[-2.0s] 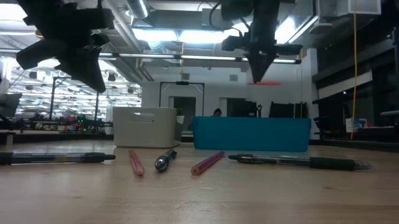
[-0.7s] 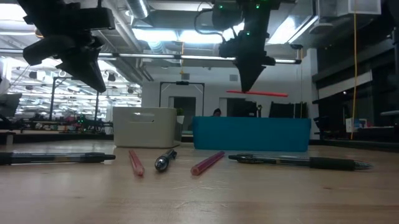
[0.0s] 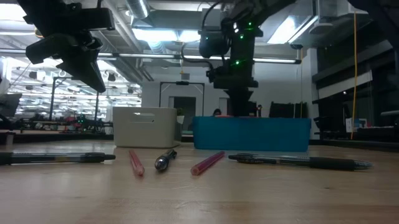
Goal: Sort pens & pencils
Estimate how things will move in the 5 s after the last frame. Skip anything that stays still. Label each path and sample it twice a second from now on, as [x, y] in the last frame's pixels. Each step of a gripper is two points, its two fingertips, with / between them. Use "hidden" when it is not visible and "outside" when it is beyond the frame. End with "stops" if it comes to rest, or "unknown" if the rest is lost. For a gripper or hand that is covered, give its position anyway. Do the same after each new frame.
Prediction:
robot's right gripper: [236, 119]/[236, 119] [234, 126]/[235, 126] [230, 126]/[230, 126] [231, 135]/[232, 135] [232, 135]/[232, 135] [232, 135]/[233, 135] [232, 136]/[233, 136] [232, 136]/[233, 136] [229, 136]/[234, 135] [231, 116]/[237, 116] [231, 81]/[237, 88]

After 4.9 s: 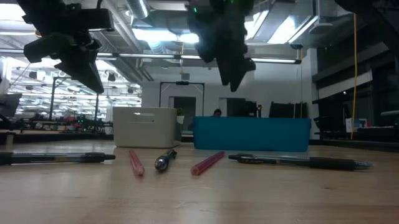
robot's left gripper: [102, 94]/[102, 94] [94, 97]/[94, 97] [117, 89]/[117, 89] [160, 26]/[160, 26] stops
robot's right gripper: [226, 85]/[233, 91] [255, 88]/[257, 92] [274, 134]/[279, 132] [217, 132]/[233, 136] [198, 127]/[218, 134] [211, 132]/[234, 137] [212, 132]/[235, 137] [213, 157]/[237, 160] [207, 157]/[231, 161] [207, 157]/[225, 160] [209, 158]/[222, 160]

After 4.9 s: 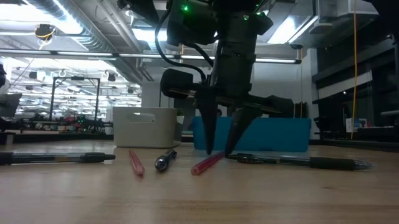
magenta pencil: [208, 163] [222, 163] [230, 164] [229, 152] [241, 95] [252, 58] [252, 72] hidden hidden hidden hidden
robot's left gripper: [159, 25]/[159, 25] [159, 25]/[159, 25] [159, 25]/[159, 25] [159, 26]/[159, 26] [156, 28]/[156, 28] [155, 28]/[155, 28] [150, 32]/[150, 32] [148, 33]/[148, 33] [149, 32]/[149, 32] stops
robot's right gripper: [209, 158]/[222, 160] [212, 158]/[219, 160] [207, 157]/[209, 158] [208, 157]/[210, 157] [214, 109]/[216, 109] [233, 65]/[235, 65] [228, 81]/[229, 81] [239, 99]/[240, 99] [238, 126]/[239, 125] [232, 126]/[232, 126] [229, 127]/[230, 126]

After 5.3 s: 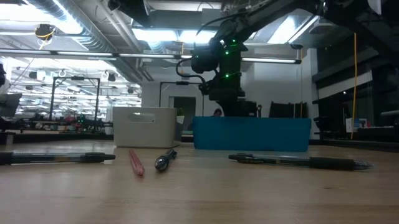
robot's left gripper: [149, 29]/[149, 29] [145, 32]/[145, 32] [140, 43]/[140, 43] [133, 46]/[133, 46] [129, 47]/[129, 47] [124, 26]/[124, 26] [125, 11]/[125, 11] stops
robot's right gripper: [229, 127]/[230, 126] [253, 124]/[254, 123] [259, 110]/[260, 109] [237, 67]/[240, 69] [194, 47]/[199, 53] [138, 71]/[147, 78] [103, 90]/[112, 98] [121, 115]/[129, 120] [97, 69]/[105, 78] [84, 55]/[91, 64] [110, 40]/[110, 40]

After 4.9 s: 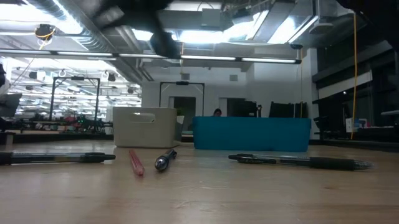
robot's right gripper: [91, 28]/[93, 32] [118, 46]/[122, 51] [135, 89]/[145, 96] [116, 103]/[126, 111] [123, 131]/[133, 137] [129, 134]/[139, 139] [126, 149]/[137, 154] [122, 147]/[133, 153] [127, 150]/[138, 155] [130, 152]/[141, 156] [131, 150]/[141, 155]

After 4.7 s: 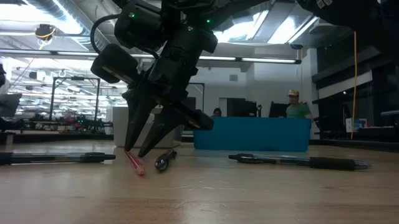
robot's left gripper: [125, 11]/[125, 11] [126, 12]/[126, 12] [138, 6]/[138, 6] [156, 30]/[156, 30] [147, 34]/[147, 34] [141, 29]/[141, 29] [128, 60]/[128, 60] [123, 60]/[123, 60] [138, 61]/[139, 61] [141, 68]/[151, 67] [133, 102]/[144, 102]
robot's right gripper: [130, 152]/[141, 157] [123, 118]/[132, 123] [216, 64]/[222, 64] [237, 4]/[241, 5] outside outside outside outside stops

